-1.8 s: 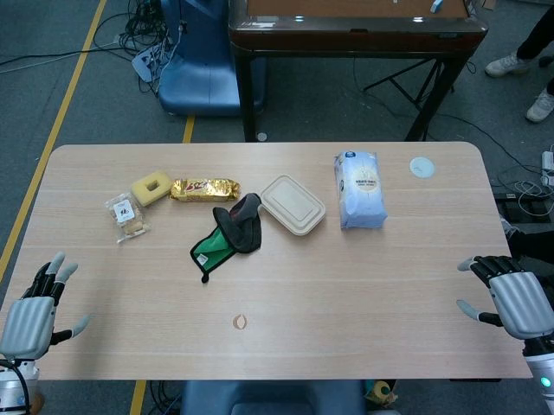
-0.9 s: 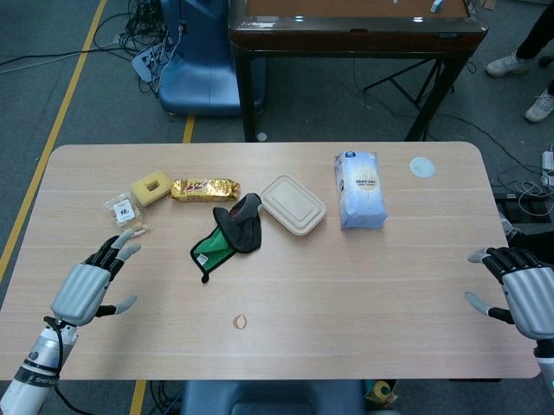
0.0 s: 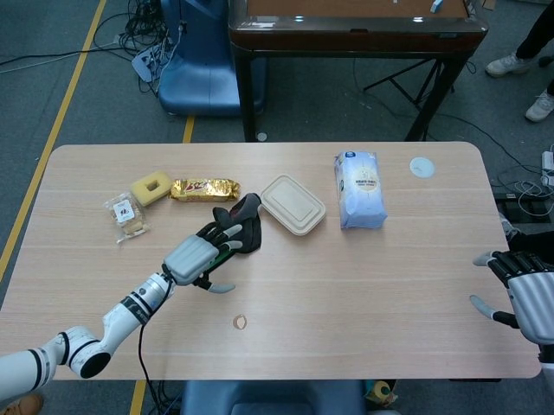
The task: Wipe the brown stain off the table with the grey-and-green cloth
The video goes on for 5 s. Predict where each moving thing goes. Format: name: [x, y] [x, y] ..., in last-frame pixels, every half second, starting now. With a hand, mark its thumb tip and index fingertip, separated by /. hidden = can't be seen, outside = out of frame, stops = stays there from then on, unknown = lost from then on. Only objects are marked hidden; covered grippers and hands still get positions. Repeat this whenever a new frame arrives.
grey-and-green cloth: [229, 234] [229, 234] [229, 235] [222, 250] [216, 260] [217, 260] [216, 259] [208, 263] [202, 275] [214, 303] [235, 327]
left robot hand: [234, 287]/[241, 245] [246, 273]/[249, 236] [237, 269]/[240, 233] [226, 280]/[223, 250] [216, 283]/[213, 259] [218, 277]/[225, 245] [219, 274]/[234, 238] [211, 271]/[216, 247] [204, 280]/[203, 263] [213, 313]/[215, 294] [236, 336]/[243, 320]

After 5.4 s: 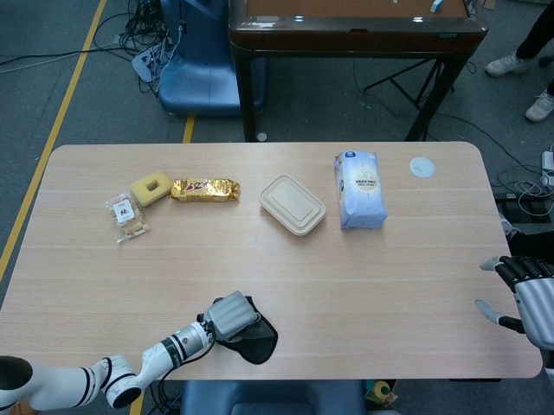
grey-and-green cloth: [242, 329] [220, 308] [223, 315] [238, 326] [228, 293] [214, 255] [215, 245] stops
left robot hand: [243, 337]/[255, 322] [223, 315]/[232, 298] [231, 328]/[242, 311] [244, 336]/[256, 320] [232, 296]/[240, 278] [215, 253]/[222, 229] [202, 248]/[214, 202] [163, 258]/[168, 206] [110, 285]/[102, 234] [81, 315]/[65, 261] [78, 322]/[60, 268]
right robot hand: [476, 301]/[480, 266] [475, 300]/[479, 266] [475, 300]/[479, 266] [478, 301]/[483, 266] [477, 300]/[482, 266] [476, 299]/[481, 265] [477, 299]/[481, 265] [474, 301]/[478, 266] [464, 304]/[466, 269] [453, 306]/[452, 272] [450, 306]/[448, 272]

